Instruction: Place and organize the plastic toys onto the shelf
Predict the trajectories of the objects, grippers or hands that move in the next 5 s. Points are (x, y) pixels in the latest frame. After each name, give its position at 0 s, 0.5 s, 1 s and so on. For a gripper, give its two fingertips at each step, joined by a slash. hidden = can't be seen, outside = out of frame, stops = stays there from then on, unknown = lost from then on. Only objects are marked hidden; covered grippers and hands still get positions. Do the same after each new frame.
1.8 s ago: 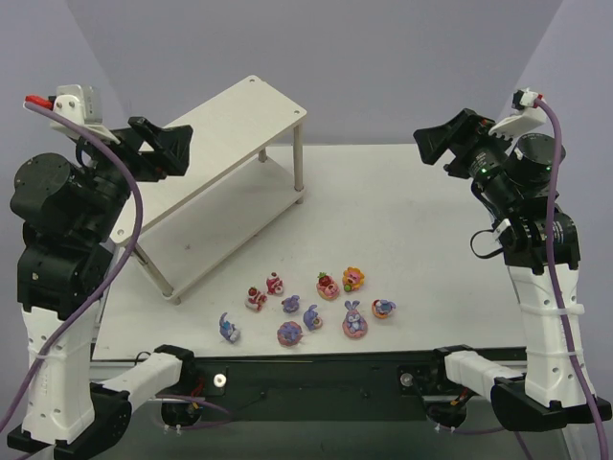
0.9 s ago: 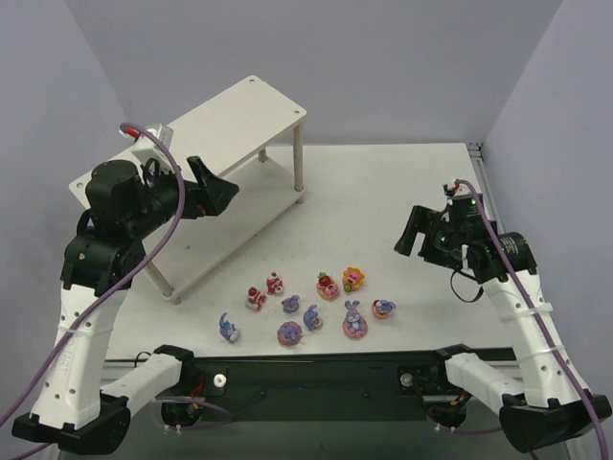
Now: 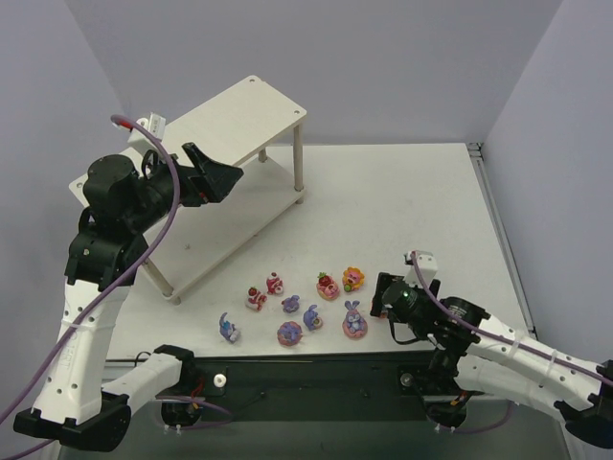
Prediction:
robot's left gripper: (212, 172)/(242, 170) (213, 172)/(242, 168) (215, 168)/(245, 164) (215, 167)/(244, 163) (215, 167)/(245, 163) (215, 167)/(245, 164) (200, 168)/(233, 162) (167, 174)/(203, 161) (158, 178)/(195, 165) (161, 168)/(200, 155) (161, 174)/(200, 161)
robot's right gripper: (373, 303)/(403, 306) (377, 303)/(397, 307) (377, 304)/(393, 307) (373, 304)/(394, 308) (369, 305)/(393, 310) (374, 308)/(390, 311) (367, 252)/(384, 254) (307, 210)/(322, 205) (276, 197)/(289, 191) (274, 185)/(286, 180) (263, 192)/(275, 186)

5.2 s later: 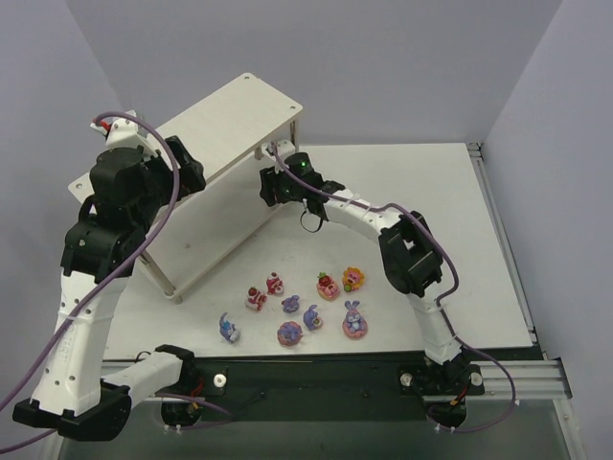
robot's left gripper: (161, 178)/(200, 165) (151, 189)/(191, 175) (150, 194)/(190, 180) stops
robot's right gripper: (262, 193)/(274, 187) (264, 190)/(276, 184) (266, 190)/(278, 183) (268, 188)/(283, 181) (263, 187)/(285, 177) (268, 191)/(292, 181) (280, 181)/(293, 178) (287, 185)/(287, 185) (289, 190)/(289, 190) (288, 184)/(288, 184) (287, 181)/(287, 181)

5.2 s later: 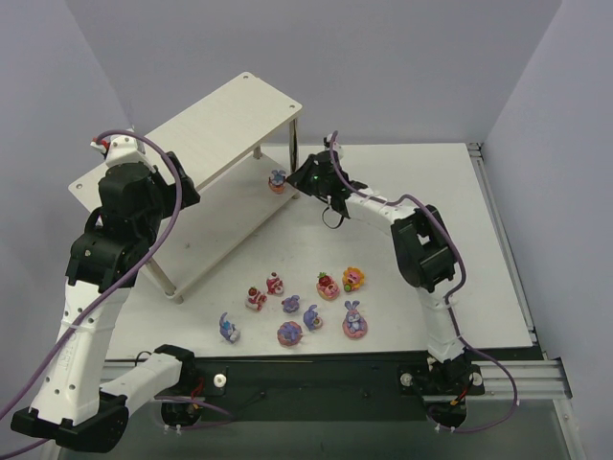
robot's left gripper: (150, 195)/(189, 180) (150, 195)/(190, 180) (151, 195)/(190, 180) (168, 196)/(207, 188) (175, 198)/(214, 193) (179, 199)/(217, 195) (181, 201)/(218, 196) (180, 201)/(218, 197) (179, 203)/(217, 198) (174, 205)/(212, 198) (176, 204)/(213, 194)
robot's right gripper: (286, 180)/(286, 180) (284, 177)/(284, 177) (285, 174)/(292, 178) (312, 179)/(333, 182) (342, 285)/(370, 278) (349, 319)/(377, 312) (343, 333)/(370, 325) (344, 332)/(366, 326) (340, 318)/(360, 312) (302, 253)/(322, 246) (253, 229)/(270, 220)

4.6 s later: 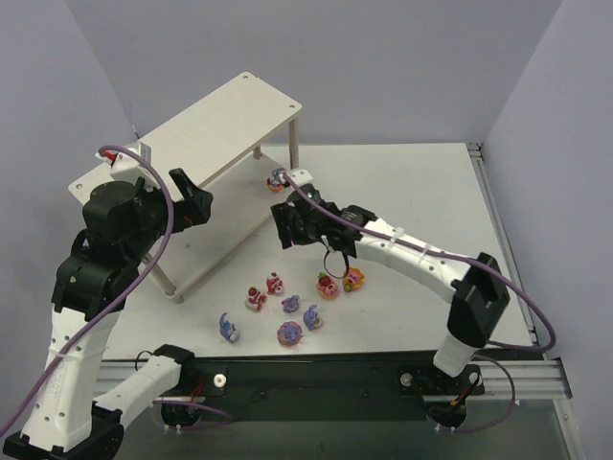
robot's right gripper: (281, 237)/(299, 229) (249, 229)/(265, 220) (239, 212)/(254, 203) (242, 218)/(257, 209) (244, 219)/(259, 209) (244, 220)/(263, 208) (248, 216)/(263, 207) (253, 211)/(268, 203) (250, 212)/(265, 203) (248, 212)/(268, 201) (251, 211)/(273, 199)

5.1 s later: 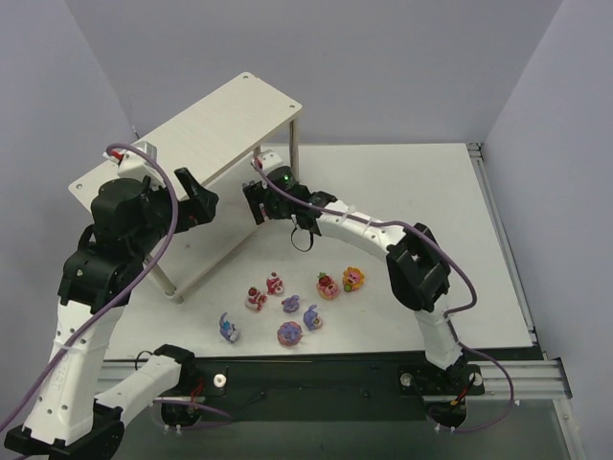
robot's left gripper: (180, 205)/(216, 196) (167, 217)/(204, 208) (168, 219)/(206, 211) (167, 221)/(205, 213) (168, 220)/(206, 211) (172, 218)/(209, 210) (171, 216)/(209, 208) (168, 214)/(206, 206) (163, 204)/(202, 199) (155, 210)/(196, 210) (144, 227)/(184, 231)
robot's right gripper: (251, 211)/(273, 199) (287, 234)/(311, 219) (315, 327)/(331, 310) (312, 328)/(324, 315) (315, 331)/(326, 320) (308, 330)/(326, 314) (306, 326)/(316, 317) (307, 321)/(318, 313) (273, 272)/(285, 265) (252, 264)/(263, 258) (242, 247)/(253, 240)

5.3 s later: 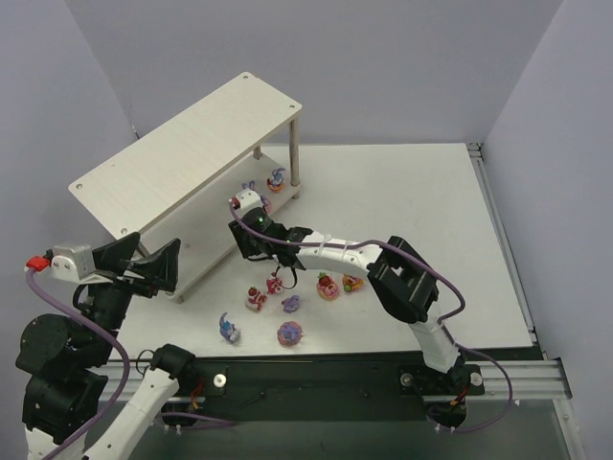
robot's left gripper: (139, 232)/(179, 237) (133, 238)/(173, 242) (133, 241)/(174, 244) (134, 242)/(174, 244) (135, 243)/(175, 244) (136, 243)/(176, 244) (137, 247)/(177, 248) (125, 262)/(165, 262) (139, 278)/(177, 275) (156, 270)/(191, 267) (157, 270)/(192, 270)
robot's right gripper: (239, 243)/(250, 236) (228, 232)/(239, 225) (229, 228)/(240, 222) (232, 227)/(242, 221) (233, 227)/(247, 219) (232, 227)/(249, 217) (234, 236)/(259, 221) (251, 248)/(278, 231) (287, 336)/(314, 311) (289, 344)/(310, 325) (279, 335)/(289, 327)

